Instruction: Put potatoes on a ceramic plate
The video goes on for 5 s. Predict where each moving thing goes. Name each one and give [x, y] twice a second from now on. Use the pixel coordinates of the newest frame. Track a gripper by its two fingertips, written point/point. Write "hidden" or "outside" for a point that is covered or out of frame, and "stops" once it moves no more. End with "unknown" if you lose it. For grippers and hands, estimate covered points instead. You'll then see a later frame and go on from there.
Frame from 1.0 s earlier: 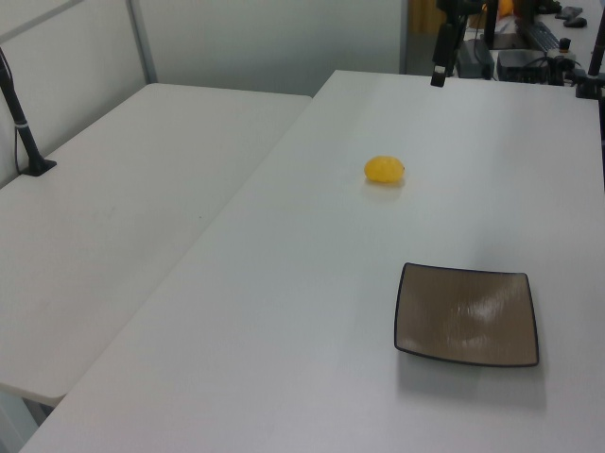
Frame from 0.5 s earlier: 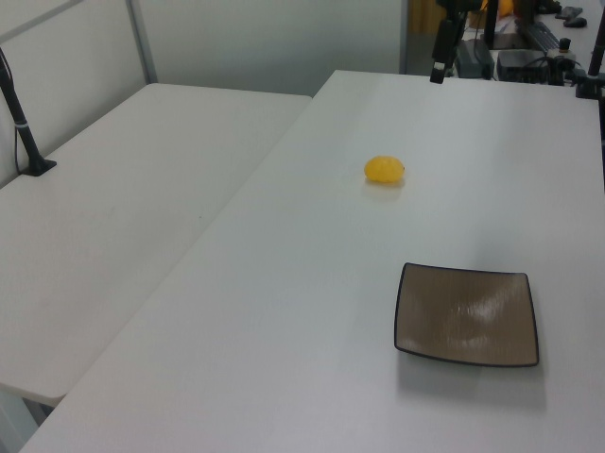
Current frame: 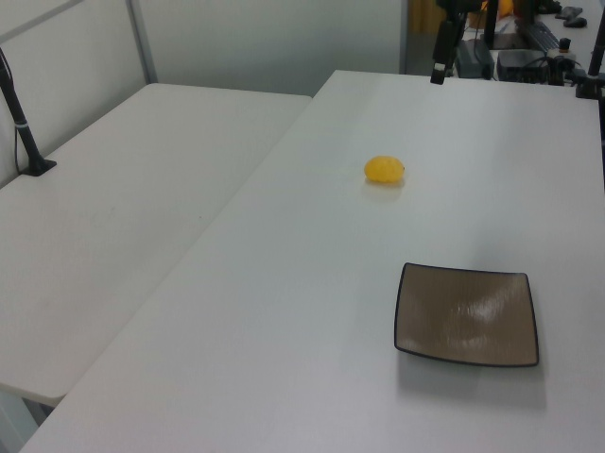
yellow potato: [384, 170] [384, 170] [384, 170] [384, 170] [384, 170] [384, 170] [384, 170] [384, 169] [384, 168] [392, 138] [427, 89]
gripper: [446, 68]/[437, 83] [444, 74]/[436, 89] [425, 65]/[414, 81] [397, 76]/[385, 93] [386, 111]/[374, 129] [384, 136]/[374, 155] [387, 147]/[379, 168] [391, 160]/[383, 182] [390, 166]/[385, 180] [393, 144]/[387, 159] [427, 84]/[423, 97]

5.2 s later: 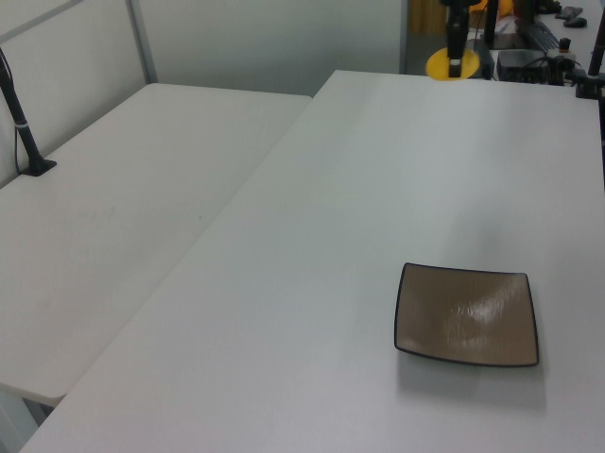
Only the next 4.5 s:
yellow potato: [453, 64] [487, 82] [477, 148] [460, 228] [458, 291] [467, 315] stops
gripper: [457, 66]/[455, 77] [492, 81]/[494, 92] [483, 144]/[484, 160] [462, 225]/[461, 245] [463, 288]/[462, 311] [471, 307]/[471, 332] [451, 257]/[447, 289] [454, 126]/[438, 149] [474, 64]/[453, 81] [465, 59]/[456, 73]

